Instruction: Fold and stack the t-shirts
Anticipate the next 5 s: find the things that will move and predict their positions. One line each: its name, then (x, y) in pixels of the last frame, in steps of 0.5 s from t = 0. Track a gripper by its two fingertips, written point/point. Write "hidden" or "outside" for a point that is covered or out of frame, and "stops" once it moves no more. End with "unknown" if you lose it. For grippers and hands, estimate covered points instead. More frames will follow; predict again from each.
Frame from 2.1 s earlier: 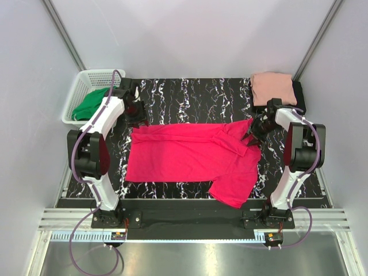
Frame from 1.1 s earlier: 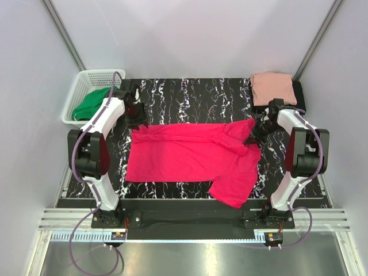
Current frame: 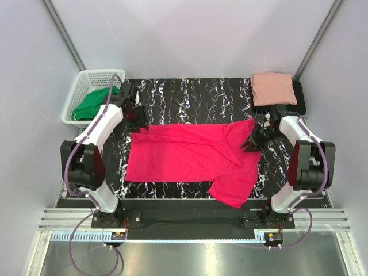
robot's right gripper: (241, 149)/(243, 151) (228, 137)/(231, 140) (223, 137)/(226, 140) (223, 138)/(226, 142) (223, 142)/(227, 145) (225, 143)/(225, 143) (224, 145)/(224, 145) (216, 156)/(216, 156) (211, 154)/(212, 155) (214, 147)/(215, 147) (215, 138)/(216, 138)

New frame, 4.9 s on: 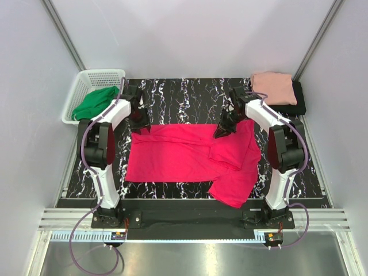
robot's left gripper: (141, 133)/(149, 131) (140, 144)/(147, 143) (136, 146)/(144, 144) (133, 142)/(141, 140) (135, 142)/(143, 140) (136, 150)/(144, 148) (132, 155)/(140, 154) (134, 141)/(142, 140) (134, 148)/(142, 146) (137, 127)/(145, 125) (137, 131)/(145, 129)
robot's right gripper: (214, 137)/(215, 137) (217, 142)/(218, 143) (218, 147)/(219, 148) (223, 149)/(224, 149) (227, 137)/(227, 137) (226, 137)/(226, 137) (226, 143)/(226, 143) (225, 142)/(226, 143) (226, 142)/(226, 143) (231, 123)/(232, 123) (238, 126)/(239, 126)

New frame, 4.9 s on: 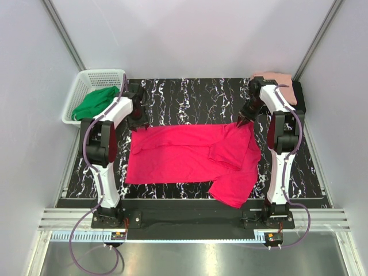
robot's left gripper: (137, 131)/(145, 129) (137, 131)/(145, 129) (142, 133)/(142, 133) (138, 133)/(138, 133) (138, 131)/(138, 131) (138, 131)/(138, 131) (133, 129)/(133, 129) (133, 127)/(133, 127) (136, 124)/(138, 124) (146, 125)/(148, 125) (151, 127)/(154, 126)
robot's right gripper: (237, 127)/(238, 127) (241, 128)/(241, 128) (242, 129)/(242, 129) (245, 129)/(245, 129) (245, 129)/(245, 129) (248, 129)/(248, 129) (251, 129)/(251, 129) (247, 122)/(248, 122) (250, 111)/(251, 111) (249, 119)/(249, 119) (256, 125)/(256, 125)

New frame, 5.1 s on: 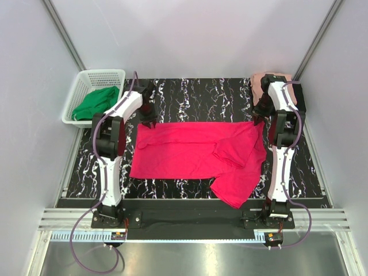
robot's left gripper: (151, 127)/(154, 127) (149, 129)/(152, 128) (149, 129)/(152, 128) (143, 120)/(147, 119) (132, 150)/(141, 147) (137, 151)/(146, 148) (155, 128)/(155, 128) (151, 126)/(151, 126) (152, 128)/(152, 128) (150, 128)/(150, 128) (150, 124)/(150, 124)
robot's right gripper: (256, 126)/(256, 126) (258, 126)/(258, 126) (258, 126)/(258, 126) (262, 96)/(264, 97) (247, 147)/(249, 149) (246, 140)/(248, 141) (245, 127)/(245, 127) (246, 125)/(246, 125) (247, 129)/(247, 129) (247, 129)/(247, 129) (241, 123)/(241, 123)

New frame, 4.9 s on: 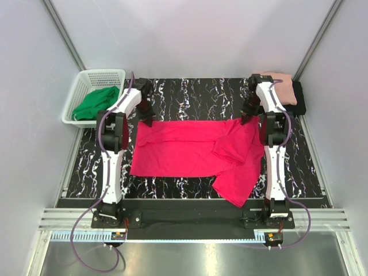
red t-shirt: (202, 154) (201, 149) (200, 148) stops
robot's left gripper: (150, 126)/(150, 126) (147, 123)/(147, 123) (144, 122)/(144, 122) (144, 121)/(144, 121) (141, 120)/(146, 119) (131, 111)/(139, 108) (129, 167)/(139, 162) (130, 171)/(138, 164) (132, 178)/(139, 170) (133, 176)/(139, 168) (133, 174)/(139, 167)
robot's right gripper: (242, 125)/(242, 125) (241, 122)/(241, 122) (243, 120)/(243, 120) (242, 119)/(242, 119) (241, 117)/(241, 117) (249, 93)/(252, 95) (246, 167)/(249, 169) (246, 178)/(249, 181) (241, 176)/(243, 180) (243, 174)/(245, 177) (247, 179)/(250, 181)

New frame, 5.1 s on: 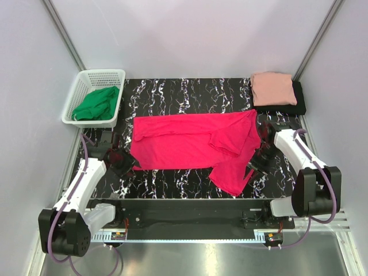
robot's left gripper: (133, 174)/(139, 167) (133, 171)/(139, 164) (133, 168)/(140, 162) (134, 168)/(140, 162) (132, 144)/(140, 138) (142, 121)/(142, 121) (141, 121)/(141, 121) (145, 122)/(145, 122) stops
robot's right gripper: (245, 180)/(249, 182) (239, 190)/(243, 194) (239, 192)/(243, 195) (237, 189)/(241, 192) (235, 146)/(239, 149) (235, 123)/(235, 123) (238, 118)/(238, 118) (243, 113)/(243, 113) (241, 116)/(241, 116) stops

